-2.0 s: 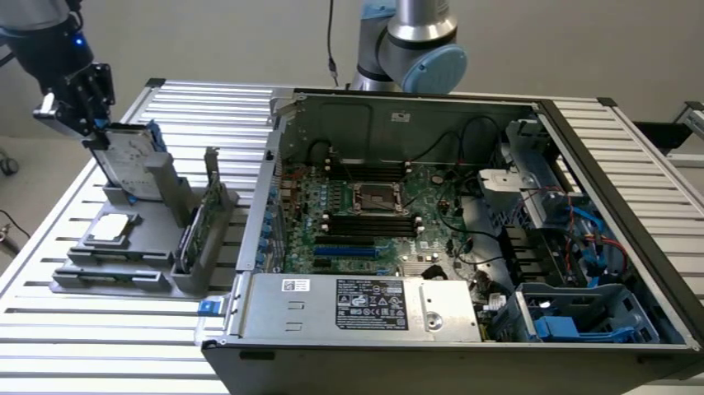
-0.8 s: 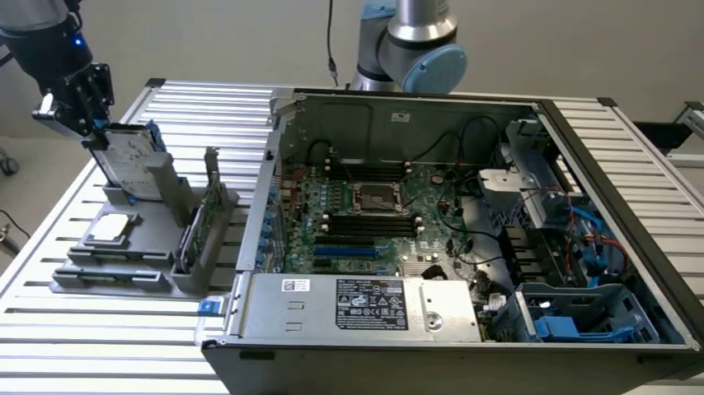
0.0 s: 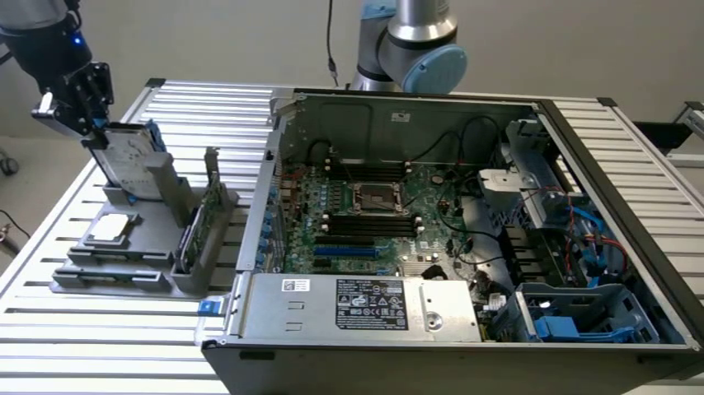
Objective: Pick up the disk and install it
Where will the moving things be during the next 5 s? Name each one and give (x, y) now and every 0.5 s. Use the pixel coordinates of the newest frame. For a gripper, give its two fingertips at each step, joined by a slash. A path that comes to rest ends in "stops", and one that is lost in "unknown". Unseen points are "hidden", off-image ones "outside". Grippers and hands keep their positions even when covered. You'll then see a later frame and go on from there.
hard disk in blue caddy: (137, 161) (135, 158) (131, 149) (124, 139) (117, 126) (110, 114) (107, 101) (106, 88) (108, 75) (117, 62) (131, 55)
gripper: (107, 137)/(99, 146) (105, 132)/(97, 141) (101, 123)/(94, 133) (96, 110)/(88, 120) (89, 97)/(81, 106) (81, 82)/(72, 92) (77, 68)/(67, 77) (76, 53)/(66, 62) (79, 37)/(68, 46) (86, 21)/(75, 30) (100, 14)/(89, 23)

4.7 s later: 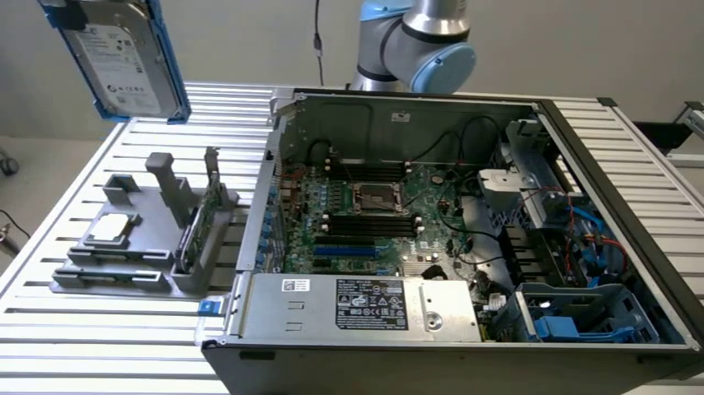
hard disk in blue caddy: (121, 57) (138, 54) (156, 52) (175, 53) (193, 54) (212, 54) (231, 57) (252, 62) (272, 67) (292, 73) (314, 79)
gripper: (91, 18)/(80, 26) (106, 12)/(96, 21) (124, 11)/(115, 20) (144, 10)/(135, 19) (163, 10)/(155, 20) (184, 12)/(176, 22) (204, 16)/(198, 26) (225, 21)/(219, 32) (245, 27)/(240, 38) (265, 33)/(261, 44) (286, 39)/(283, 50)

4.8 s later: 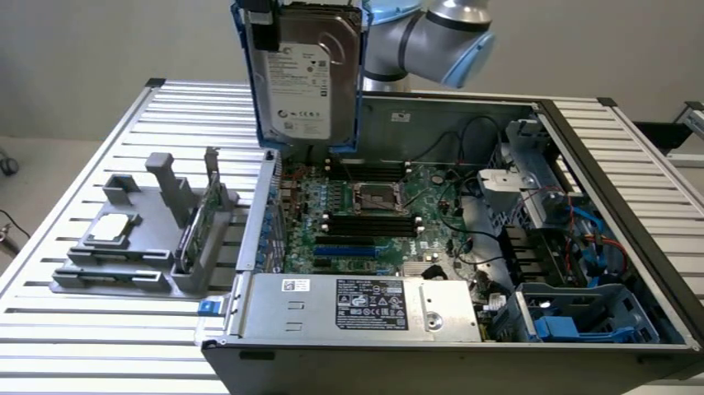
hard disk in blue caddy: (305, 76) (327, 83) (350, 90) (376, 97) (402, 105) (429, 113) (454, 124) (480, 135) (505, 145) (531, 156) (558, 169)
gripper: (278, 36)/(274, 48) (299, 42)/(297, 54) (322, 49)/(320, 61) (345, 55)/(345, 68) (368, 62)/(369, 76) (395, 71)/(397, 85) (419, 79)/(422, 95) (443, 88)/(448, 104) (468, 98)/(474, 115) (493, 109)/(501, 128) (520, 121)/(530, 142)

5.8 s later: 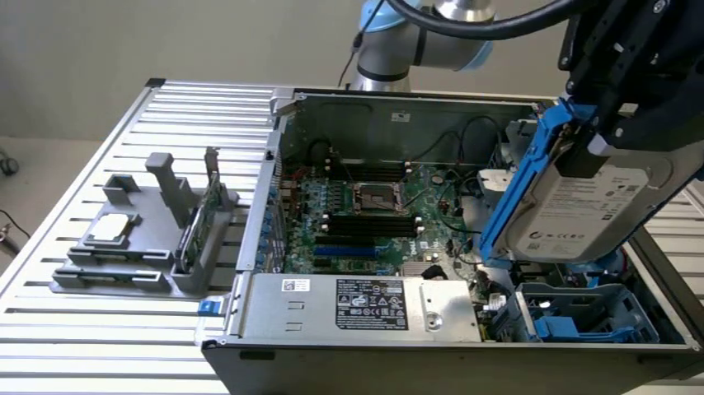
hard disk in blue caddy: (595, 193) (609, 204) (623, 214) (637, 224) (646, 234) (639, 241) (635, 245) (633, 247) (631, 248) stops
gripper: (565, 144)/(579, 166) (596, 160)/(612, 185) (625, 172)/(643, 197) (648, 181)/(667, 206) (641, 190)/(660, 215) (633, 199)/(651, 224) (630, 203)/(646, 228) (627, 204)/(644, 229) (627, 204)/(644, 229) (625, 207)/(641, 232) (624, 211)/(640, 236)

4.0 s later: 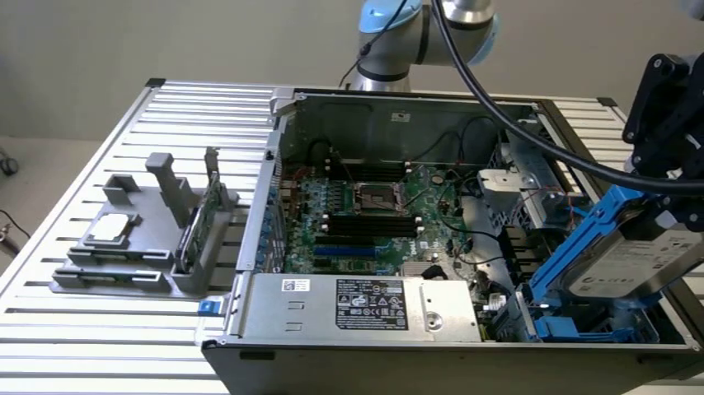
hard disk in blue caddy: (631, 248) (629, 250) (627, 251) stops
gripper: (627, 204)/(644, 229) (625, 207)/(641, 232) (624, 211)/(640, 236) (623, 215)/(640, 240) (623, 218)/(639, 244) (622, 221)/(639, 247) (624, 222)/(641, 248) (621, 223)/(638, 249) (618, 222)/(635, 249) (620, 220)/(636, 246) (626, 213)/(644, 239)

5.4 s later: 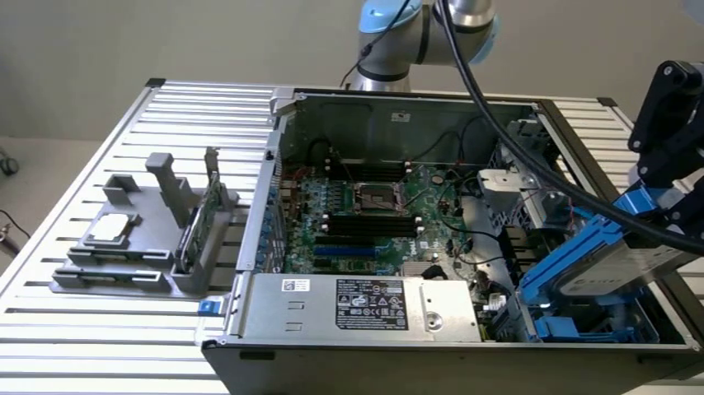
hard disk in blue caddy: (624, 250) (628, 252) (630, 253) (631, 253) (634, 255) (635, 257) (639, 259) (638, 260) stops
gripper: (630, 211)/(648, 237) (636, 211)/(655, 239) (640, 214)/(659, 242) (642, 214)/(661, 242) (643, 216)/(662, 243) (645, 218)/(664, 246) (649, 220)/(669, 248) (646, 221)/(665, 249) stops

